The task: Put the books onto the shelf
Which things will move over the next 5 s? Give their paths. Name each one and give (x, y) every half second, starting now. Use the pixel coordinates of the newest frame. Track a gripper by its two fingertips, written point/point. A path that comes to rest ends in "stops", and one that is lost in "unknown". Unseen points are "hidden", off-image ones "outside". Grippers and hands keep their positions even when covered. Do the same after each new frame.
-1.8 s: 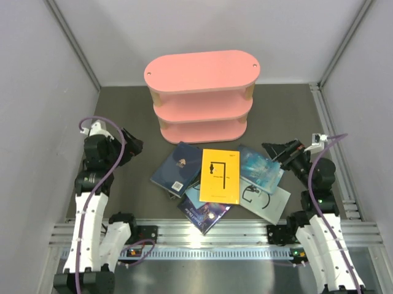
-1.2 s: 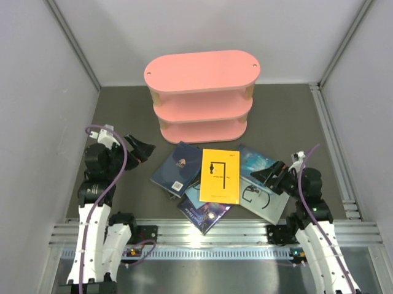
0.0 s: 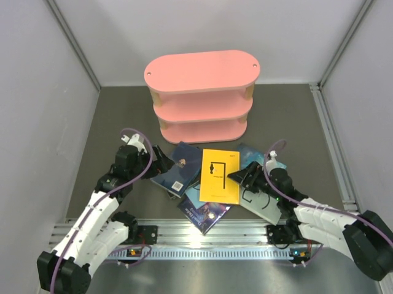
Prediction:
yellow book: (220, 176) (213, 178) (212, 157) (208, 158) (206, 150) (202, 109) (172, 61) (169, 63) (168, 68) (164, 69) (159, 74)
robot's left gripper: (158, 168)/(174, 162) (161, 171)/(177, 167) (179, 164)/(192, 163) (192, 166)/(202, 167) (195, 158)/(196, 158) (190, 115)/(192, 115) (158, 64)/(160, 62) (162, 63)/(164, 61) (150, 73)/(159, 63) (129, 81)/(147, 67) (111, 121)/(131, 107)
robot's right gripper: (228, 176)/(236, 181) (225, 184)/(225, 184) (227, 162)/(227, 162) (224, 163)/(224, 164) (221, 157)/(221, 158) (232, 146)/(233, 146) (237, 164)/(240, 165) (236, 167)/(240, 168) (236, 167)/(240, 169) (237, 169)/(242, 170) (224, 178)/(232, 182)

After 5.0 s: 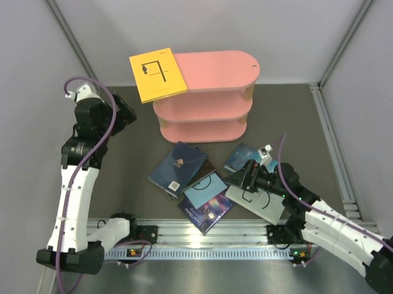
yellow book: (158, 75) (163, 74) (167, 73) (171, 72) stops
navy blue book: (177, 169) (177, 169) (177, 169) (177, 169) (177, 169) (177, 169) (177, 169) (185, 173) (191, 180) (202, 177) (207, 171)
robot's left gripper: (112, 123)/(132, 109) (108, 108)/(128, 94) (107, 87)/(126, 74) (123, 78)/(142, 66) (115, 79)/(135, 66) (113, 140)/(131, 127) (140, 166)/(155, 155) (161, 164)/(178, 157) (169, 181)/(188, 175) (167, 177)/(187, 170) (177, 162)/(192, 157)
robot's right gripper: (223, 179)/(231, 182) (216, 181)/(224, 183) (216, 175)/(224, 175) (215, 176)/(224, 176) (215, 176)/(224, 176) (202, 180)/(213, 181) (188, 184)/(199, 187) (183, 183)/(194, 188) (194, 183)/(200, 187) (206, 180)/(208, 181) (222, 175)/(224, 175)

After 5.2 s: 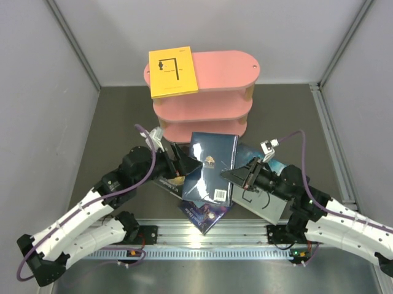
navy blue book: (210, 168) (206, 168) (199, 123) (187, 83) (171, 49) (168, 52) (167, 62) (166, 68) stops
robot's left gripper: (186, 166)/(201, 163) (199, 167)/(201, 167) (195, 141)/(199, 141) (166, 43)/(169, 40) (161, 46)/(161, 41) (158, 47)/(159, 43) (160, 61)/(160, 56) (145, 67)/(157, 51) (129, 72)/(147, 59) (95, 101)/(115, 86) (135, 169)/(149, 156)
robot's right gripper: (221, 174)/(222, 174) (217, 175)/(217, 176) (235, 168)/(232, 167) (271, 165)/(264, 161) (264, 163)/(263, 160) (262, 163)/(262, 160) (258, 163)/(259, 161) (258, 163)/(259, 161) (254, 163)/(256, 161) (222, 168)/(234, 167) (208, 162)/(225, 166)

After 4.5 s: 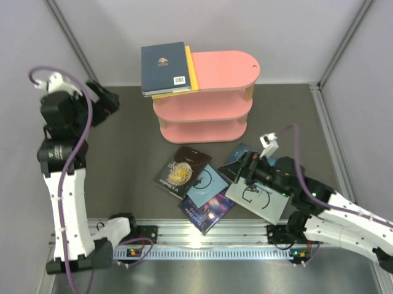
black book with gold moon: (182, 172) (182, 172) (182, 172) (178, 172) (182, 170) (188, 172) (187, 171) (183, 167) (175, 132) (170, 54) (170, 48)
robot's left gripper: (98, 109)/(117, 94) (136, 170)/(150, 156) (145, 174)/(157, 161) (147, 177)/(159, 164) (145, 170)/(157, 158) (155, 165)/(164, 157) (166, 164)/(171, 161) (172, 160)/(173, 159) (161, 126)/(162, 127) (152, 46)/(153, 44) (154, 43)/(155, 39)
robot's right gripper: (218, 169)/(231, 168) (208, 161)/(225, 166) (196, 160)/(211, 165) (197, 157)/(199, 158) (197, 152)/(198, 152) (209, 153)/(210, 153) (203, 150)/(203, 151) (203, 146)/(205, 147) (243, 138)/(247, 140) (248, 147)/(256, 150) (248, 149)/(256, 153)

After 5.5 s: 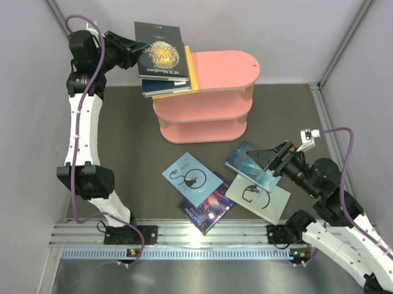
black book with gold moon: (161, 51) (165, 59) stops
light blue book with line drawing: (192, 179) (192, 179) (192, 179) (192, 179) (192, 179) (192, 179) (197, 177) (204, 176) (215, 161) (237, 87) (242, 52)
robot's left gripper: (146, 48)/(147, 44) (148, 58)/(153, 39) (130, 57)/(143, 41) (99, 92)/(118, 78) (147, 179)/(160, 166) (167, 193)/(179, 180) (179, 185)/(191, 172) (183, 183)/(191, 175) (174, 184)/(185, 173) (173, 190)/(185, 180) (179, 184)/(190, 175)
robot's right gripper: (247, 151)/(256, 155) (245, 152)/(254, 156) (244, 153)/(254, 157) (230, 154)/(241, 158) (204, 153)/(219, 155) (200, 158)/(214, 159) (194, 165)/(207, 166) (206, 172)/(207, 172) (220, 159)/(220, 159) (255, 77)/(256, 77) (248, 43)/(248, 43)

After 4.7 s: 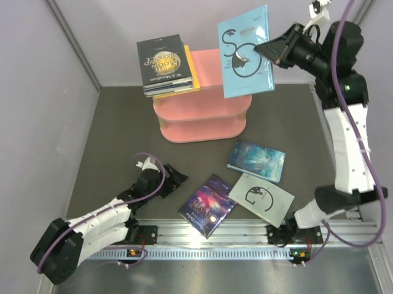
light blue book with line drawing: (246, 53) (239, 51) (237, 56) stops
teal ocean-cover book: (256, 160) (256, 160) (256, 160) (256, 160) (255, 160) (253, 159) (252, 159) (249, 161) (247, 164) (250, 166) (249, 168)
robot's left gripper: (176, 187)/(187, 178) (180, 182)/(191, 174) (181, 182)/(192, 174) (181, 182)/(192, 174) (183, 182)/(194, 174) (183, 182)/(195, 175) (184, 183)/(195, 176) (185, 185)/(196, 178) (214, 183)/(225, 174) (232, 190)/(241, 178) (229, 191)/(235, 177)
robot's right gripper: (256, 48)/(257, 49) (245, 44)/(245, 45) (246, 47)/(260, 56) (271, 69)/(289, 77) (277, 141)/(292, 155) (270, 161)/(281, 177) (269, 164)/(272, 169) (267, 160)/(269, 163) (262, 166)/(263, 168) (261, 171)/(262, 174) (258, 177)/(259, 180)

